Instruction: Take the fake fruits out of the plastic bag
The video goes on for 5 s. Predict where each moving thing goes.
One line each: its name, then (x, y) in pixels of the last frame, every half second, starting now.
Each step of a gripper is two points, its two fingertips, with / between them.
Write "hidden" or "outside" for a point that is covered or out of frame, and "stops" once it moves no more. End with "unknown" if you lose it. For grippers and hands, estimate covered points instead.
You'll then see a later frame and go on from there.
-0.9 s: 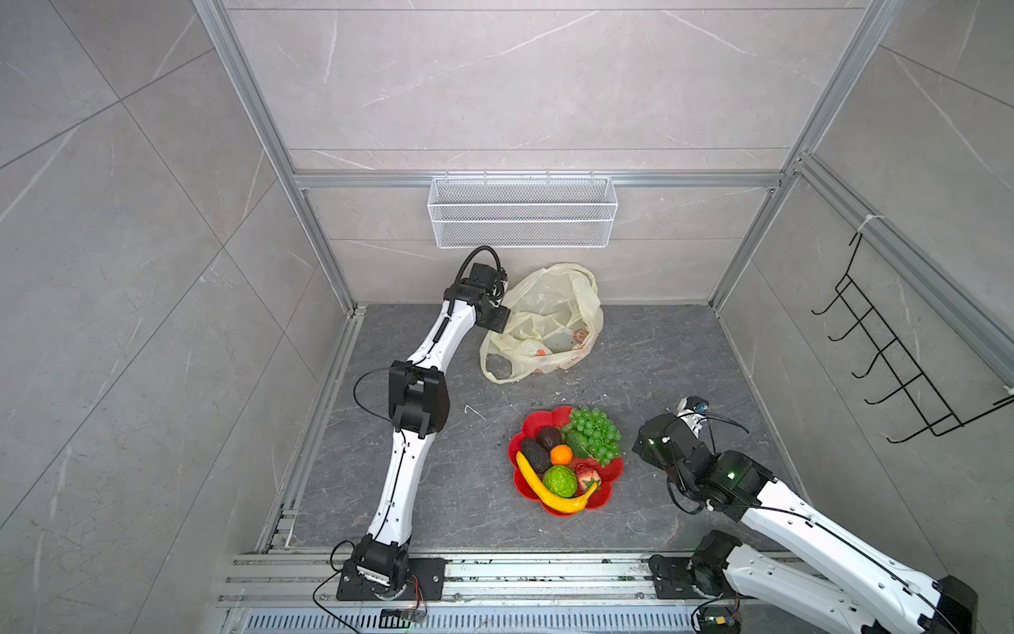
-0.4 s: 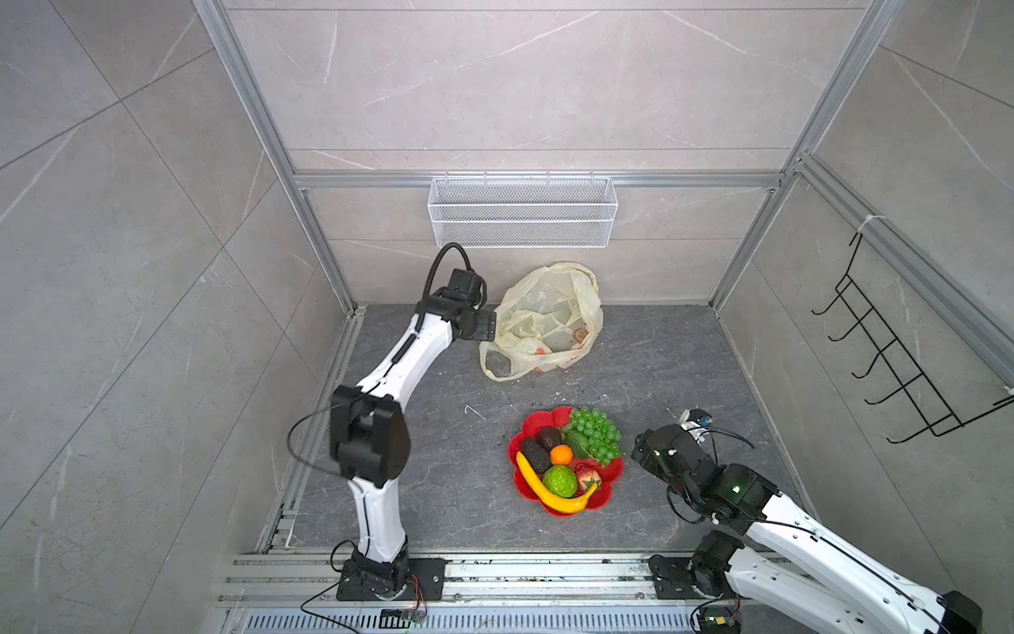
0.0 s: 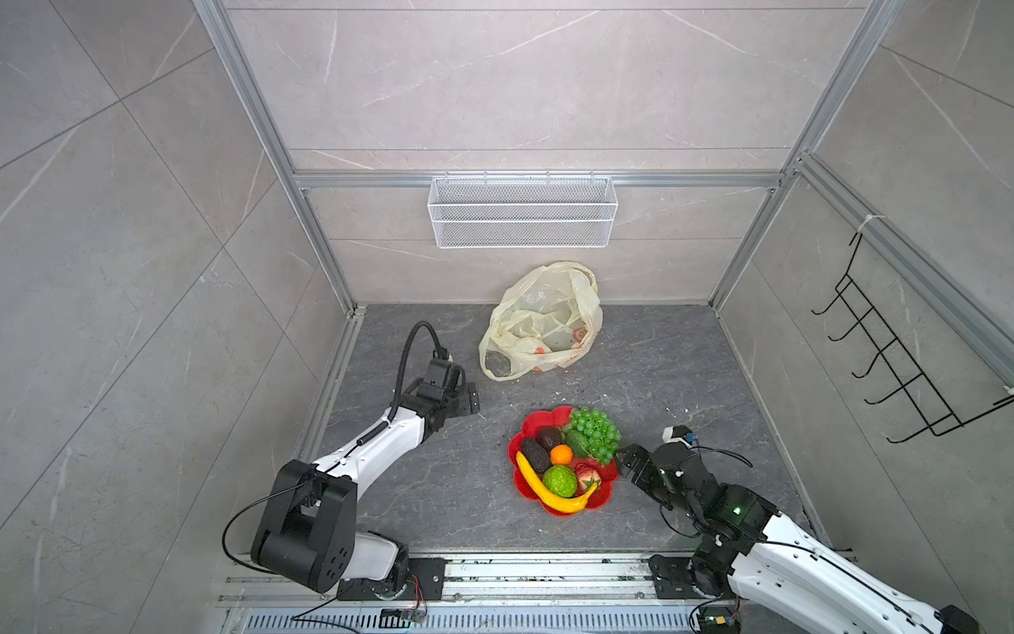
red bowl of fake fruits: (566, 460) (566, 460) (566, 460) (551, 445) (537, 429) (529, 417) stops
left gripper: (477, 390)/(479, 411) (482, 399)/(483, 423) (482, 399)/(483, 423) (481, 399)/(483, 423) (480, 399)/(482, 423) (479, 399)/(480, 422) (466, 398)/(467, 420) (449, 398)/(452, 420) (432, 400)/(436, 423) (418, 401)/(423, 425) (418, 400)/(423, 424)
right gripper: (616, 464)/(624, 450) (589, 477)/(597, 461) (580, 469)/(588, 453) (566, 450)/(574, 434) (553, 430)/(562, 416) (547, 418)/(558, 404) (576, 411)/(582, 396) (601, 410)/(606, 391) (626, 411)/(631, 390) (646, 412)/(651, 390) (643, 411)/(648, 388)

